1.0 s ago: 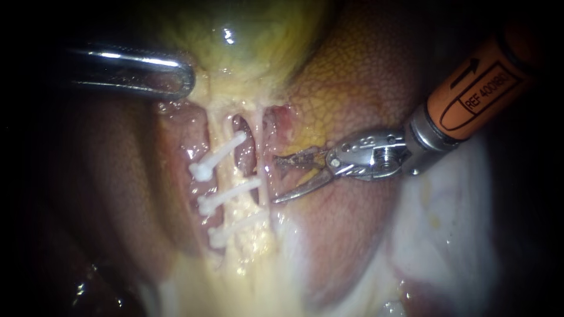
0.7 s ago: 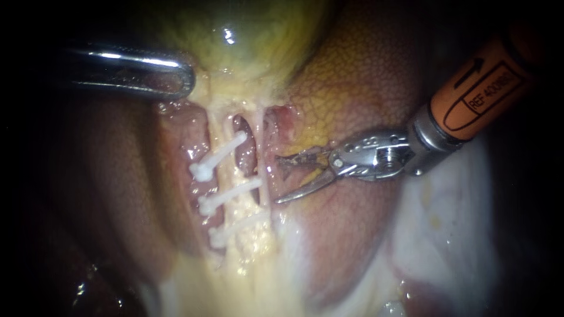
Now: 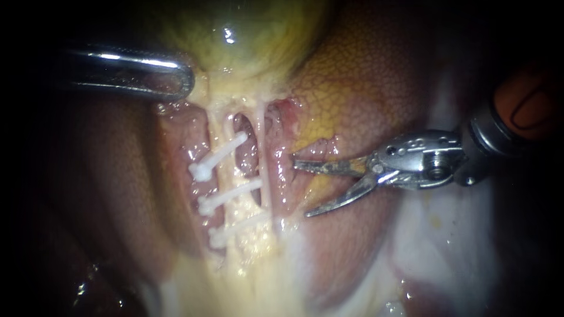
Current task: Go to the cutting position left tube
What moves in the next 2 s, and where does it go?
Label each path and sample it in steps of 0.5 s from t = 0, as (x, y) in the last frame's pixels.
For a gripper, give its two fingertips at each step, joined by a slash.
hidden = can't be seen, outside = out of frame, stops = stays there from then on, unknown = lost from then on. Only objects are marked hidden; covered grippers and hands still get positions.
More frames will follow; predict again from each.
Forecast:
right gripper: (294, 164)/(305, 215) (266, 158)/(277, 211) (250, 153)/(259, 202) (239, 157)/(243, 199) (228, 167)/(221, 210)

